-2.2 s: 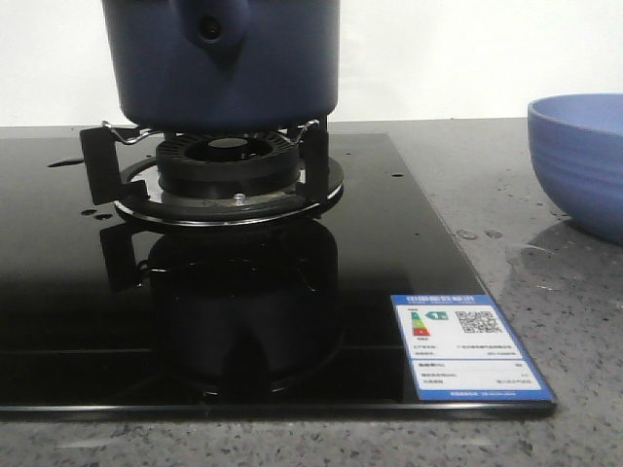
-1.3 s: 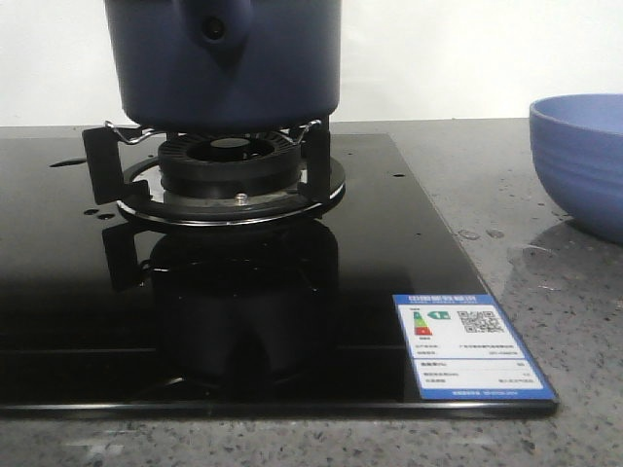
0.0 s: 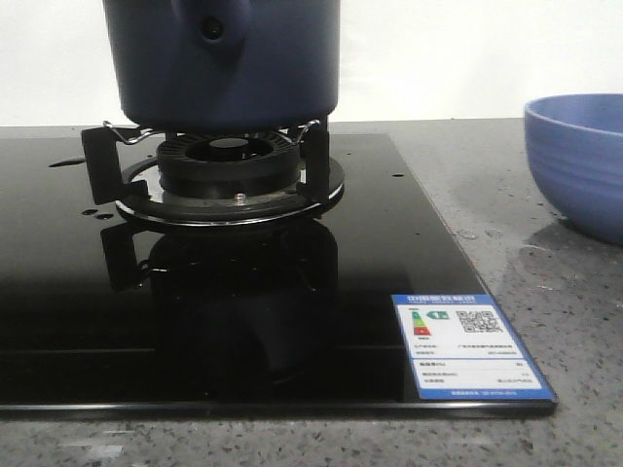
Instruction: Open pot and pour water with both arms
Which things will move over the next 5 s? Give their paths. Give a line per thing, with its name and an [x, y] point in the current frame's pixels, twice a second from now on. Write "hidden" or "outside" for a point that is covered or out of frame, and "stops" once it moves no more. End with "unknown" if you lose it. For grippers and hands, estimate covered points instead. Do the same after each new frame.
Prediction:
light blue bowl: [578, 165] [561, 76] hidden hidden hidden hidden hidden hidden hidden hidden hidden

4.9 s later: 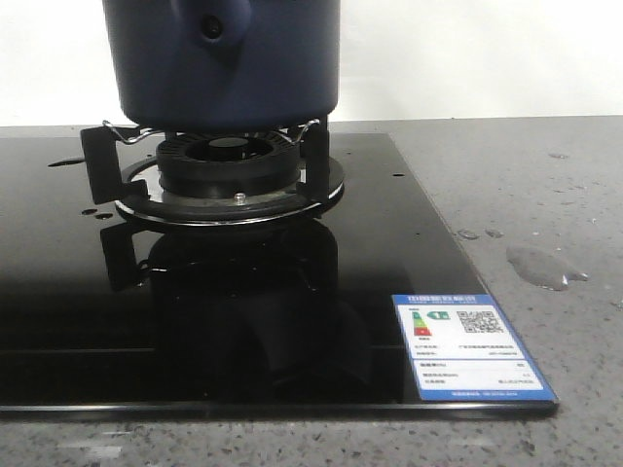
light blue bowl: hidden hidden [596, 54] [598, 144] [599, 162] stops

